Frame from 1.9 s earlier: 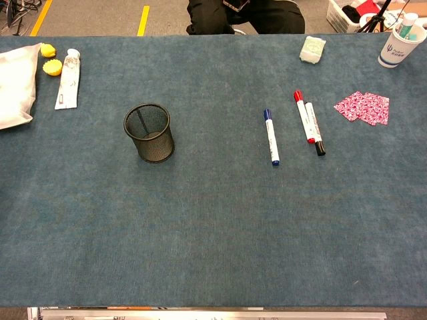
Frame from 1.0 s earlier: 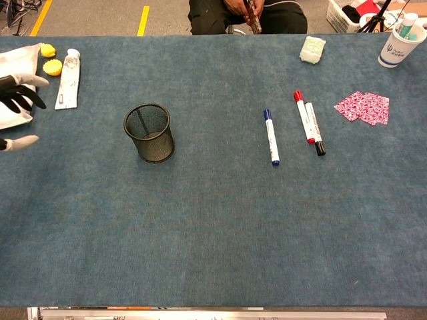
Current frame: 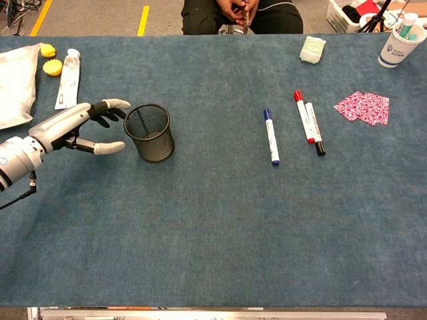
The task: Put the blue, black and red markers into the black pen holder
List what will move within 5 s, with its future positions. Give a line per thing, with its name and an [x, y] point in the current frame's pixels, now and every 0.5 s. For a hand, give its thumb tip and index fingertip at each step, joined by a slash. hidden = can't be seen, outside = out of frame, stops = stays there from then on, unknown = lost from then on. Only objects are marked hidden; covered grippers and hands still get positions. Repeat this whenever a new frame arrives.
black mesh pen holder: [149, 133] [151, 133] [153, 134] [158, 134] [159, 130] [147, 115] [134, 108] [133, 112] [130, 110] [127, 108] [127, 106]
left robot hand: [125, 145]/[130, 105] [140, 148]/[145, 103] [153, 150]/[157, 103] [163, 152]/[164, 105] [165, 153]/[167, 109] [153, 141]/[164, 101] [141, 137]/[153, 92] [140, 141]/[152, 97] [138, 139]/[149, 93] [135, 136]/[147, 91] [135, 134]/[145, 89]
right robot hand: outside outside outside outside outside outside [346, 129]/[332, 120] [308, 159]/[294, 151] [286, 161]/[272, 153] [276, 160]/[264, 152] [273, 157]/[265, 150]

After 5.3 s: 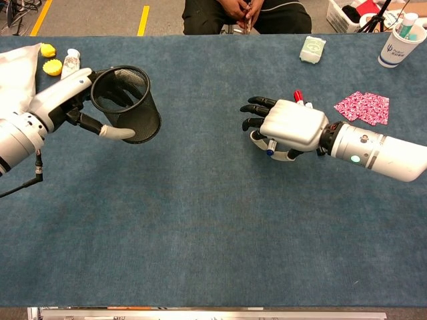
black mesh pen holder: [126, 105] [125, 103] [137, 112] [156, 124] [170, 122] [171, 114] [159, 110] [151, 111] [147, 114] stops
blue marker: [275, 131] [265, 118] [238, 90] [195, 69] [174, 85] [171, 105] [167, 108] [157, 110] [153, 113] stops
left robot hand: [134, 133]/[145, 87] [133, 131]/[143, 87] [143, 140]/[155, 95] [160, 151]/[171, 104] [174, 149]/[183, 101] [176, 141]/[185, 93] [164, 139]/[174, 90] [156, 140]/[165, 89] [153, 143]/[161, 91] stops
right robot hand: [271, 155]/[266, 149] [260, 139]/[255, 131] [233, 101]/[231, 89] [190, 74]/[187, 58] [169, 86]/[166, 71] [178, 96]/[163, 63] [242, 86]/[215, 40] [318, 102]/[298, 79] [342, 131]/[320, 111] [352, 145]/[328, 131] [336, 152]/[318, 145]

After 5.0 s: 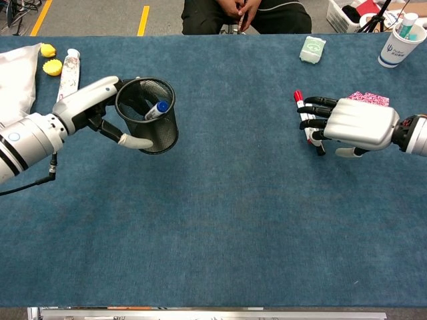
black mesh pen holder: [147, 115] [147, 116] [146, 115] [144, 115] [142, 114] [143, 113] [149, 113] [157, 113] [159, 109] [153, 106] [143, 105]
blue marker: [153, 113] [153, 113] [152, 112] [150, 111] [148, 110] [150, 109] [156, 111] [164, 111] [165, 107] [153, 106] [142, 107]
black marker: [315, 129] [315, 129] [315, 129] [315, 128] [310, 126] [287, 112] [237, 78] [183, 58] [164, 76] [163, 100] [152, 102]
red marker: [304, 117] [304, 117] [304, 117] [304, 116] [301, 116] [291, 117] [287, 117] stops
left robot hand: [153, 143]/[161, 93] [152, 144]/[160, 93] [151, 143]/[159, 93] [149, 143]/[157, 92] [147, 142]/[155, 91] [148, 141]/[157, 90] [154, 141]/[162, 91] [161, 141]/[171, 91] [163, 137]/[173, 85] [158, 135]/[167, 82] [149, 135]/[157, 81]
right robot hand: [336, 152]/[318, 145] [326, 151]/[314, 145] [326, 150]/[315, 145] [323, 149]/[314, 145] [317, 146]/[310, 141] [295, 127]/[288, 118] [248, 86]/[244, 71] [193, 57]/[191, 39] [173, 71]/[166, 41] [194, 82]/[171, 6] [273, 83]/[255, 49]

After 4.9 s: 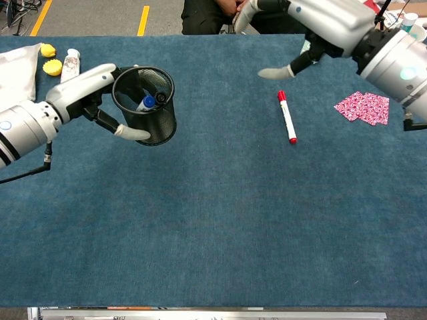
black mesh pen holder: [145, 105] [143, 107] [141, 107] [138, 106] [138, 106] [138, 106] [137, 105] [136, 105] [139, 108] [149, 111] [155, 111]
blue marker: [143, 107] [141, 109] [140, 108] [138, 107] [138, 106] [138, 106] [136, 105] [135, 105] [139, 109] [148, 112] [155, 111]
black marker: [154, 102] [151, 104] [150, 104] [148, 103] [148, 102] [148, 102] [146, 101] [145, 101] [149, 105] [158, 108] [165, 108]
red marker: [287, 117] [287, 117] [287, 117] [287, 117] [288, 117] [291, 117] [295, 116] [286, 109] [242, 87] [189, 56] [157, 48]
left robot hand: [150, 135]/[158, 81] [147, 136]/[155, 83] [146, 136]/[154, 83] [144, 135]/[151, 83] [144, 135]/[151, 82] [144, 134]/[150, 82] [143, 134]/[149, 81] [142, 133]/[148, 81] [145, 138]/[152, 84] [153, 140]/[162, 87] [159, 139]/[169, 87]
right robot hand: [258, 73]/[238, 31] [310, 112]/[294, 95] [317, 130]/[301, 119] [303, 137]/[289, 128] [298, 136]/[286, 130] [296, 135]/[288, 129] [295, 132]/[289, 126] [286, 121]/[282, 114] [245, 92]/[241, 80] [191, 56]/[190, 39] [159, 42]/[157, 24]

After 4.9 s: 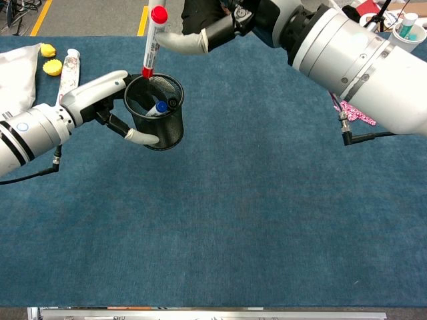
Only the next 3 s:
black mesh pen holder: [155, 111] [158, 107] [161, 111] [169, 125] [171, 140] [167, 144] [167, 144]
blue marker: [154, 112] [157, 109] [159, 113] [168, 128] [171, 143] [162, 148] [159, 148]
black marker: [164, 109] [167, 105] [168, 111] [176, 127] [179, 142] [169, 148] [166, 150]
red marker: [153, 43] [169, 67] [175, 105] [181, 121] [184, 137] [174, 138] [172, 142]
left robot hand: [159, 140]/[168, 87] [161, 137]/[171, 83] [165, 141]/[175, 87] [170, 153]/[180, 102] [170, 165]/[180, 118] [166, 163]/[178, 109] [111, 139]/[123, 74]
right robot hand: [157, 37]/[155, 19] [170, 62]/[168, 45] [187, 65]/[170, 0] [255, 37]/[240, 0] [284, 37]/[272, 0] [293, 40]/[283, 0] [352, 50]/[343, 0]

